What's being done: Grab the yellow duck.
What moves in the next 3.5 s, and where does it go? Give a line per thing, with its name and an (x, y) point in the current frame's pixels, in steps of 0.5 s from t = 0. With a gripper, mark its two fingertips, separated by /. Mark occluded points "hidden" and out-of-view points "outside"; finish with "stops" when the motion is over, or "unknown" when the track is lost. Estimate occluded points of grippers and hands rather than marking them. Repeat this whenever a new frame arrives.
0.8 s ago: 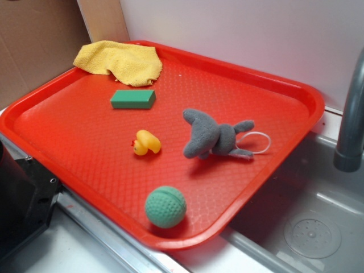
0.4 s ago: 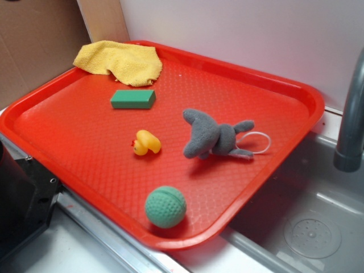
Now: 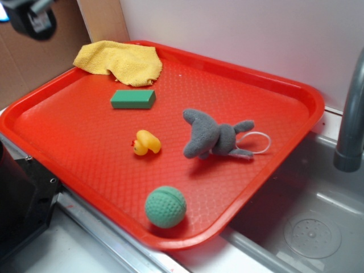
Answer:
robot's right gripper: (13, 21)/(46, 33) (56, 68)/(93, 84) (106, 105)/(141, 122) (121, 129)/(152, 149) (127, 138)/(155, 158) (136, 145)/(152, 157) (131, 139)/(146, 150) (94, 64)/(111, 71)

